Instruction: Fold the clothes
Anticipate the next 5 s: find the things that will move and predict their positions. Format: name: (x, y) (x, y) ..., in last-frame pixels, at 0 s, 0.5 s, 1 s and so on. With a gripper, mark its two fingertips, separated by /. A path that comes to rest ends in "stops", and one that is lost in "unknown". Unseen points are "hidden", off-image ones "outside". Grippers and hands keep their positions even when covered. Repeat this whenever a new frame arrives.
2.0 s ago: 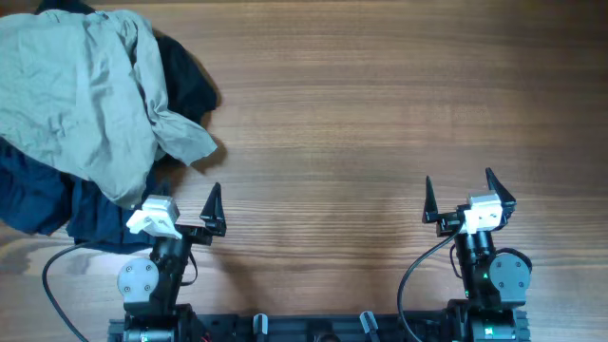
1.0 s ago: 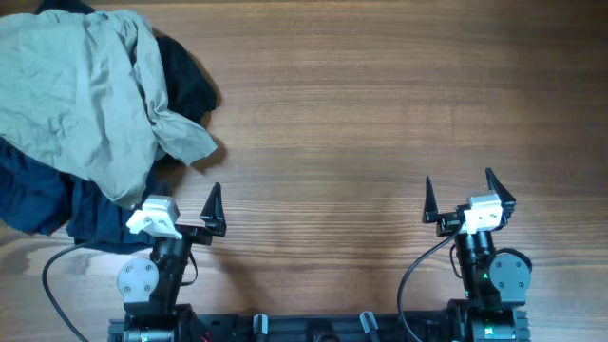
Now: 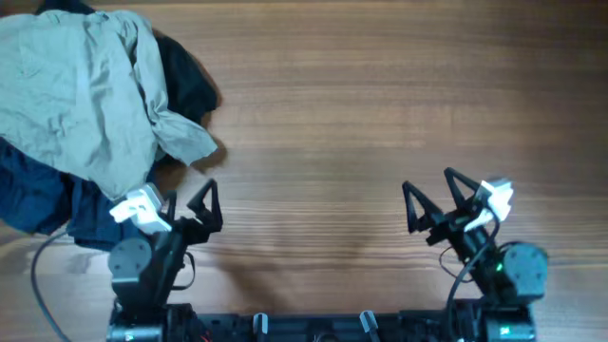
khaki shorts: (89, 97) (89, 97) (89, 97) (89, 97) (96, 97) (162, 103) (301, 118) (385, 127) (385, 127) (385, 127) (385, 122)
robot's left gripper: (175, 190)/(213, 182) (155, 158)/(205, 142) (183, 172)/(226, 154) (66, 116)/(105, 84) (99, 103)/(101, 102) (171, 37)/(171, 37) outside (261, 105)/(300, 102) (269, 149)/(299, 157) (284, 163)/(301, 172) (290, 139)/(290, 139)
robot's right gripper: (406, 183)/(444, 169) (389, 94)/(422, 97) (368, 94)/(405, 87) (372, 112)/(412, 107) (373, 111)/(414, 106) (401, 80)/(442, 81) (463, 74)/(499, 88) (472, 97)/(511, 113) (469, 115)/(509, 127) (469, 114)/(510, 126) (462, 128)/(497, 139)

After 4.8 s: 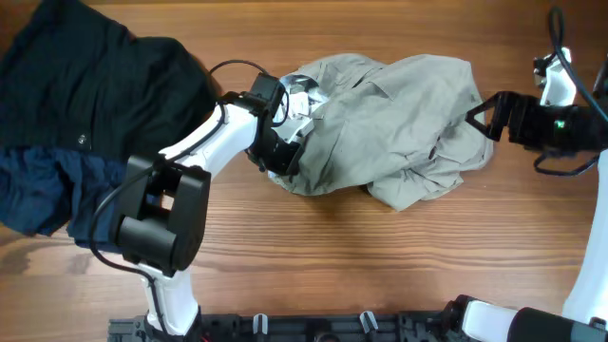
khaki shorts: (386, 127) (384, 114) (347, 105) (347, 106) (344, 107) (306, 107) (283, 108) (283, 110) (290, 107) (317, 88) (318, 144)
robot's left gripper: (298, 171)/(298, 171) (280, 65)/(280, 65) (244, 30)/(244, 30) (244, 38)/(244, 38) (239, 40)/(239, 40) outside (212, 8)/(212, 8) (212, 13)/(213, 13) (212, 18)/(212, 18) outside (186, 48)/(186, 48)
robot's right gripper: (468, 117)/(507, 129) (450, 143)/(482, 155) (441, 154)/(465, 170) (427, 147)/(443, 159) (431, 144)/(431, 144) (468, 68)/(474, 70) (345, 123)/(369, 130) (347, 130)/(374, 136) (354, 141)/(354, 141) (469, 50)/(470, 50) (492, 96)/(492, 96)

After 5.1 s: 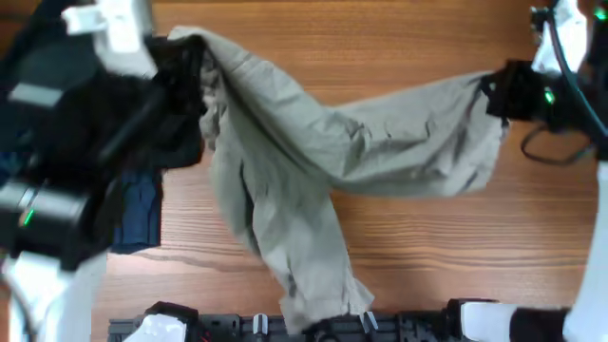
khaki shorts: (318, 160) (309, 152) (309, 151) (312, 148) (316, 145) (321, 142) (332, 139) (344, 136) (345, 137) stops
robot's left gripper: (198, 38)/(198, 38) (230, 34)/(255, 30) (195, 93)/(244, 91) (134, 68)/(190, 59) (134, 65)/(190, 55) (138, 66)/(186, 56) (159, 80)/(183, 74) (210, 154)/(228, 151) (228, 151)/(240, 152) (235, 185)/(235, 185) (233, 184)/(240, 183)
robot's right gripper: (484, 82)/(484, 82) (421, 26)/(439, 30) (406, 78)/(452, 89) (344, 225)/(387, 224) (319, 278)/(346, 274) (363, 249)/(364, 250) (467, 169)/(467, 169) (429, 163)/(461, 179) (415, 171)/(442, 181) (423, 165)/(423, 166) (441, 147)/(442, 147)

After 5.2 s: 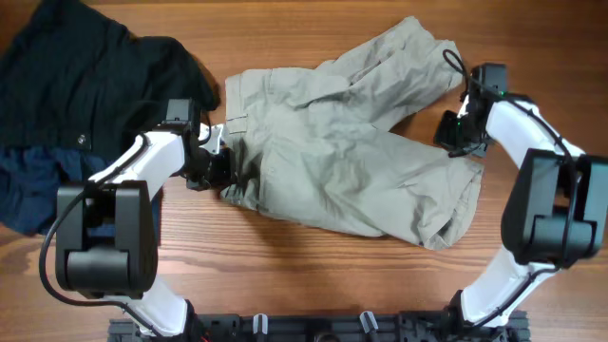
robot's left gripper: (236, 181)/(236, 181) (233, 190)/(233, 190) (231, 181)/(231, 181) (231, 180)/(231, 180) (230, 181)/(231, 181) (229, 184)/(229, 184) (229, 184)/(229, 184) (229, 182)/(229, 182) (229, 183)/(229, 183) (232, 154)/(232, 154) (229, 171)/(229, 171)
robot's right gripper: (444, 145)/(445, 145) (424, 153)/(425, 153) (423, 196)/(423, 196) (457, 159)/(458, 159) (468, 170)/(478, 186) (458, 179)/(464, 191) (485, 135)/(486, 135) (476, 171)/(486, 185) (452, 180)/(460, 188) (477, 106)/(497, 121) (426, 100)/(451, 109)

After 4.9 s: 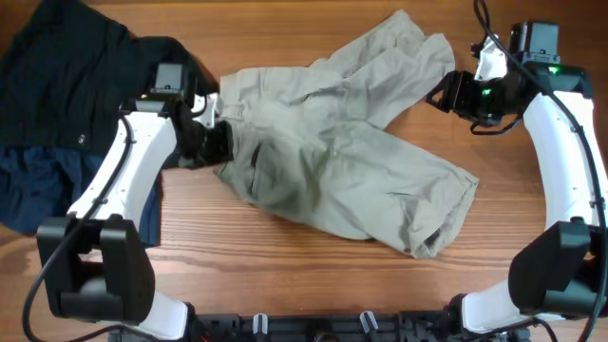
khaki shorts: (346, 138) (344, 141) (343, 143) (344, 147) (348, 152) (351, 152) (351, 152) (349, 152) (351, 158) stops
robot's left gripper: (232, 157)/(232, 157) (208, 133)/(229, 127) (254, 81)/(254, 81) (256, 99)/(256, 99) (254, 111)/(254, 111) (255, 112)/(255, 112) (254, 105)/(254, 105) (253, 105)/(253, 105) (253, 105)/(253, 105) (250, 108)/(252, 107) (220, 57)/(247, 49)
robot's right gripper: (428, 99)/(452, 108) (427, 81)/(452, 87) (401, 68)/(402, 68) (393, 104)/(394, 104) (422, 130)/(426, 131) (457, 40)/(478, 48) (464, 80)/(481, 92) (444, 89)/(458, 96) (473, 122)/(474, 123) (497, 73)/(515, 83) (412, 35)/(443, 35)

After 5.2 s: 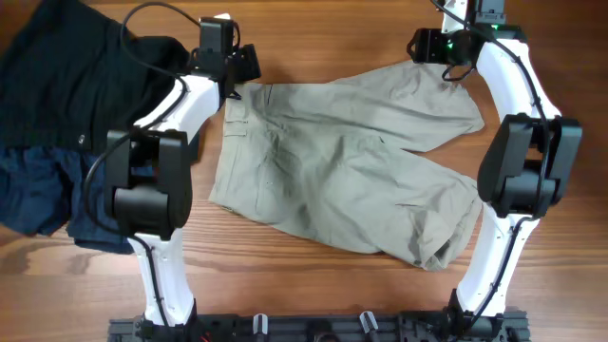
khaki shorts: (351, 160) (351, 160) (352, 161) (350, 157) (347, 165) (344, 177) (337, 184) (335, 185) (336, 185) (330, 189) (325, 192)
robot's left gripper: (225, 63)/(254, 57) (231, 85)/(255, 81) (252, 86)/(254, 86) (241, 74)/(241, 74) (225, 79)/(225, 79) (217, 97)/(220, 96) (206, 94)/(224, 91) (197, 109)/(233, 100) (214, 145)/(239, 137) (241, 157)/(241, 157) (240, 172)/(240, 172)
robot's right gripper: (408, 48)/(437, 48) (410, 57)/(440, 57) (420, 58)/(441, 60) (446, 51)/(446, 51) (441, 91)/(441, 91) (442, 131)/(442, 131) (414, 206)/(414, 207) (409, 203)/(409, 203) stops

